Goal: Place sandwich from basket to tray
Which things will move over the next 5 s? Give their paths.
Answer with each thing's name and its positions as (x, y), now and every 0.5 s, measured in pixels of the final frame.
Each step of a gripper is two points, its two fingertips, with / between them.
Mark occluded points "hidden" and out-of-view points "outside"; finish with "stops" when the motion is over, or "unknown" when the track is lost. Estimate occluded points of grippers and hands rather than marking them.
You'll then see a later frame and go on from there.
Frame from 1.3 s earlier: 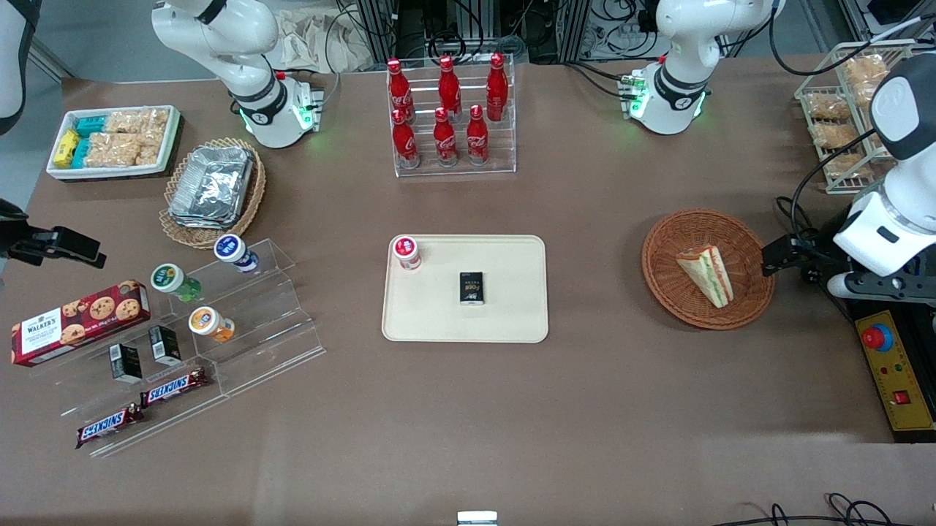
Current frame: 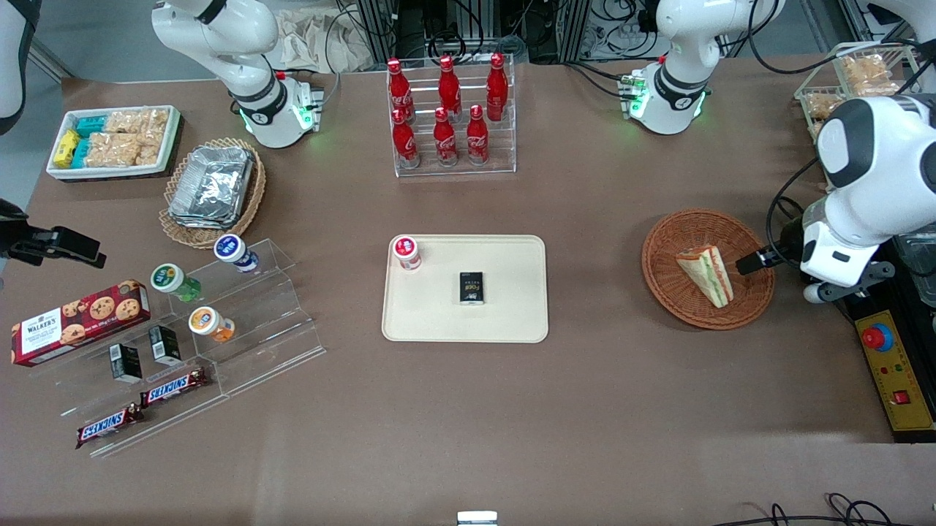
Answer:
wrapped triangular sandwich: (708, 273) (708, 273) (708, 273) (708, 273) (709, 275) (709, 276) (722, 268) (698, 266) (619, 277) (563, 290) (540, 302)
gripper: (741, 271)/(782, 254) (726, 267)/(763, 251) (710, 273)/(743, 258) (697, 277)/(729, 262) (694, 270)/(720, 258) (698, 268)/(710, 263) (711, 256)/(720, 253) (700, 248)/(712, 248) (612, 257)/(623, 259) (549, 273)/(559, 274) (533, 292)/(542, 292)

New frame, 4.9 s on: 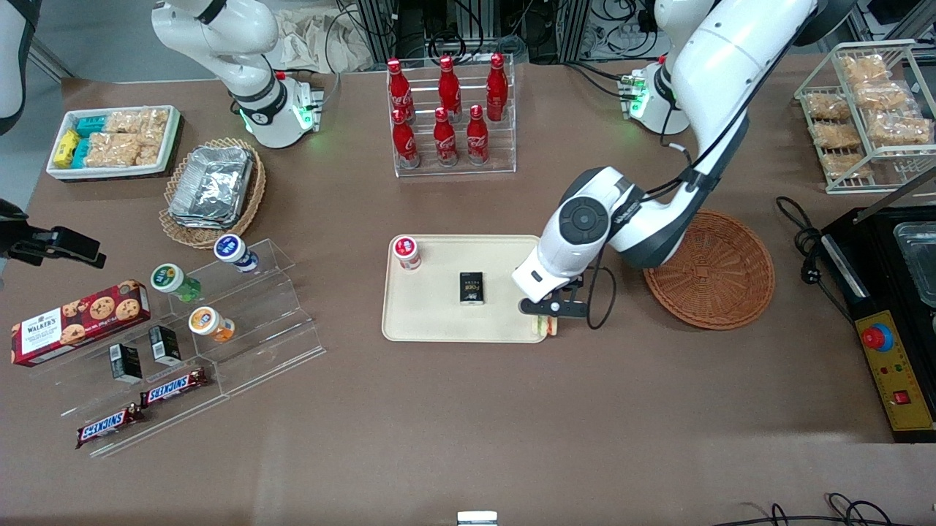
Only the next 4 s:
wrapped triangular sandwich: (544, 301) (531, 299) (525, 293) stops
gripper: (536, 290)/(546, 291) (527, 291)/(535, 291) (517, 280)/(528, 281) (508, 282)/(540, 282) (505, 287)/(544, 288) (569, 309)/(615, 303) (696, 321)/(755, 315) (768, 323)/(821, 316) (764, 314)/(813, 306)

